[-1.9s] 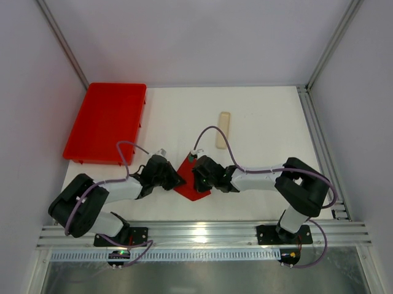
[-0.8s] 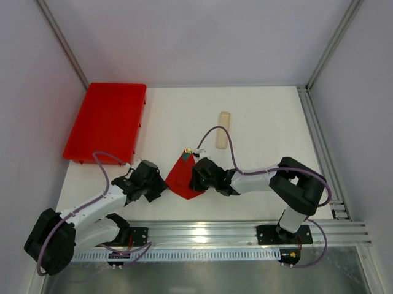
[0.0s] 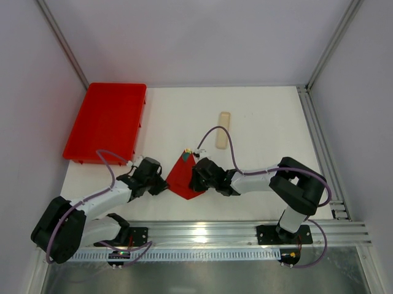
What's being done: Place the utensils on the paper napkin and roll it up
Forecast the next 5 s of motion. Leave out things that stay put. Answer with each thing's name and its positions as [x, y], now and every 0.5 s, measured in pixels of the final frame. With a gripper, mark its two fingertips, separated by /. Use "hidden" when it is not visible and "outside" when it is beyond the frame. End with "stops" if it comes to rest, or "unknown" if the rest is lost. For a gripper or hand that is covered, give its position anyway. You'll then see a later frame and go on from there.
red paper napkin: [186, 178] [187, 177] [190, 174] [192, 176] [193, 177] [194, 177] [195, 178] [197, 179] [198, 179] stops
robot's left gripper: [166, 186]/[168, 185] [168, 182]/[168, 182] [184, 170]/[184, 170] [193, 171]/[193, 171] [193, 171]/[193, 171] [195, 172]/[195, 172] [205, 172]/[205, 172] [208, 174]/[208, 174] [208, 174]/[208, 174] [211, 173]/[211, 173] [214, 175]/[214, 175]
robot's right gripper: [190, 186]/[190, 186] [190, 186]/[190, 186] [189, 186]/[189, 186] [192, 187]/[192, 187] [197, 191]/[197, 191] [198, 193]/[198, 193] [197, 193]/[197, 193] [200, 194]/[200, 194] [207, 191]/[207, 191] stops

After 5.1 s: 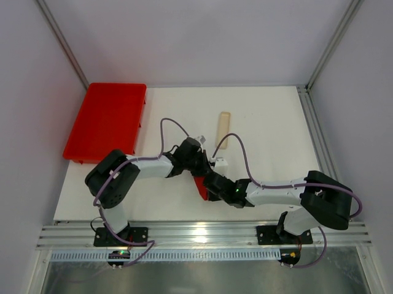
robot's left gripper: [214, 175]/[214, 175] [215, 174]/[215, 174] [216, 174]/[216, 174] [218, 173]/[218, 173] [219, 173]/[219, 173] [209, 161]/[215, 161] [208, 169]/[208, 169] [212, 174]/[212, 174] [208, 177]/[208, 177] stops
robot's right gripper: [208, 192]/[208, 192] [211, 189]/[216, 188] [208, 190]/[216, 189] [213, 191]/[213, 191] [213, 192]/[213, 192] [211, 192]/[211, 192] [209, 192]/[209, 192] [208, 192]/[208, 192] [208, 193]/[208, 193] [209, 193]/[210, 193] [212, 187]/[213, 187]

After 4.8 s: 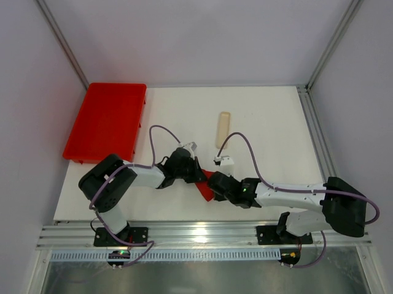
robot's left gripper: [206, 178]/[206, 178] [207, 179]/[207, 179] [208, 179]/[208, 179] [208, 179]/[208, 179] [208, 179]/[208, 179] [208, 179]/[208, 179] [208, 179]/[208, 179] [208, 179]/[208, 179] [208, 179]/[208, 179] [203, 180]/[206, 180] [189, 170]/[199, 169]
robot's right gripper: [214, 191]/[217, 191] [207, 186]/[207, 186] [203, 192]/[203, 192] [205, 197]/[205, 197] [209, 199]/[209, 199] [218, 191]/[224, 190] [212, 186]/[221, 185] [211, 189]/[216, 187] [210, 187]/[211, 187] [207, 189]/[207, 189] [207, 191]/[207, 191]

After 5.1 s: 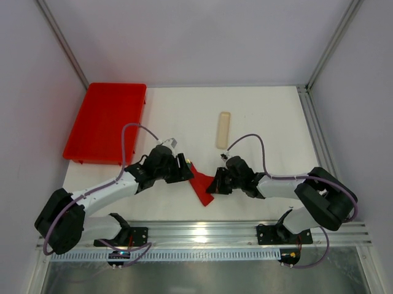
red paper napkin: [201, 183] [199, 182] [199, 181] [199, 181] [198, 180] [198, 180] [198, 179] [198, 179] [197, 180] [196, 178] [194, 175]
teal spoon: [198, 181] [196, 179] [196, 178] [196, 178] [195, 177] [195, 177] [195, 176] [195, 176] [195, 177] [195, 175] [193, 171]
gold fork: [197, 179] [195, 177] [195, 177] [195, 177] [195, 176] [195, 176] [194, 175] [195, 175] [195, 175] [196, 173] [195, 170]
robot's left gripper: [184, 177]/[193, 176] [181, 185]/[193, 181] [183, 186]/[194, 176] [188, 184]/[195, 172] [191, 182]/[196, 170] [193, 179]/[197, 170] [195, 177]/[198, 170] [196, 174]/[198, 171] [198, 172]/[198, 172] [201, 171]/[202, 171] [198, 167]/[198, 167]
robot's right gripper: [207, 191]/[207, 191] [205, 189]/[205, 189] [205, 189]/[205, 189] [205, 188]/[205, 188] [203, 187]/[203, 187] [203, 187]/[203, 187] [203, 187]/[203, 187] [203, 187]/[203, 187] [203, 187]/[203, 187] [212, 183]/[218, 183] [200, 188]/[207, 185]

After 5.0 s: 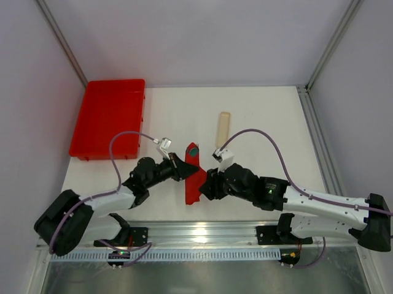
red paper napkin: [194, 175] [187, 176] [182, 175] [181, 175] [182, 176] [183, 175] [183, 174] [184, 174] stops
teal spoon: [193, 171] [187, 173] [182, 173] [181, 174] [182, 175] [182, 174] [183, 173] [184, 172] stops
gold fork: [195, 170] [190, 172] [185, 172] [184, 172] [185, 173] [185, 172] [186, 171] [187, 170] [187, 169] [187, 168] hidden
robot's left gripper: [197, 167]/[198, 167] [190, 170]/[190, 170] [188, 167]/[188, 168] [187, 168]/[187, 168] [188, 169]/[188, 170] [188, 167]/[189, 167] [190, 167]/[190, 167] [191, 166]/[191, 166] stops
robot's right gripper: [200, 188]/[207, 185] [187, 189]/[197, 182] [177, 188]/[188, 182] [176, 188]/[187, 181] [176, 185]/[189, 176] [176, 188]/[189, 179] [176, 193]/[186, 182] [181, 196]/[188, 186] [179, 193]/[185, 185] [178, 192]/[181, 186] [179, 188]/[179, 188]

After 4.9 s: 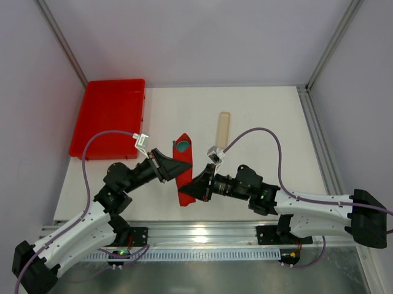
red paper napkin: [184, 170] [183, 172] [183, 174] [182, 174] [181, 175] [181, 174] [181, 173] [181, 174] [178, 170] [173, 159] hidden
teal spoon: [184, 170] [183, 172] [183, 174] [182, 174] [181, 175] [181, 174] [181, 173] [181, 172] [178, 167] [173, 156] hidden
gold fork: hidden hidden hidden hidden hidden hidden hidden [183, 170] [181, 166] [176, 154] hidden
robot's left gripper: [191, 163]/[191, 164] [190, 165]/[190, 166] [184, 167]/[187, 171] [189, 171]/[191, 176] [191, 173]/[192, 177] [192, 175]/[192, 179] [192, 176]/[193, 177] [192, 176]/[192, 176] [188, 174]/[189, 175] [174, 148]/[175, 147] [127, 103]/[128, 103]
robot's right gripper: [179, 188]/[180, 188] [180, 190]/[180, 190] [183, 191]/[184, 191] [182, 193]/[182, 192] [179, 193]/[179, 192] [179, 191]/[179, 191] [179, 191]/[179, 190] [178, 193]/[179, 188] [196, 187]/[204, 179] [214, 171]/[230, 169] [215, 174]/[231, 171]

